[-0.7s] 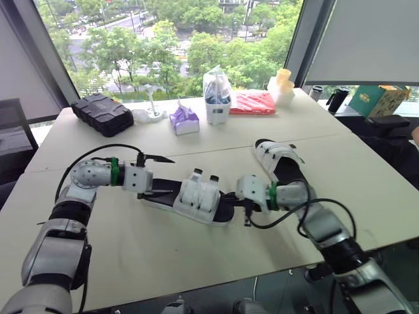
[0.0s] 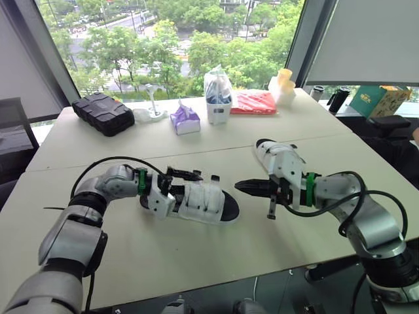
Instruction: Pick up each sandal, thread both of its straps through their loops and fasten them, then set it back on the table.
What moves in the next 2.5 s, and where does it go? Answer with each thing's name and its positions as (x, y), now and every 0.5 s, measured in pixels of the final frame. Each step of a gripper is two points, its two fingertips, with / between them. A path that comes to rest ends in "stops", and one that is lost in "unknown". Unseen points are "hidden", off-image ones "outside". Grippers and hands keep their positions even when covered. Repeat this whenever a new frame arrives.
white strapped sandal with black insole: (191, 202) (193, 188) (192, 168) (184, 167) stops
left gripper: (202, 179)/(193, 196) (204, 171)/(201, 177) (196, 154)/(198, 156) (185, 154)/(189, 155) (173, 164)/(193, 178) (166, 171)/(197, 194)

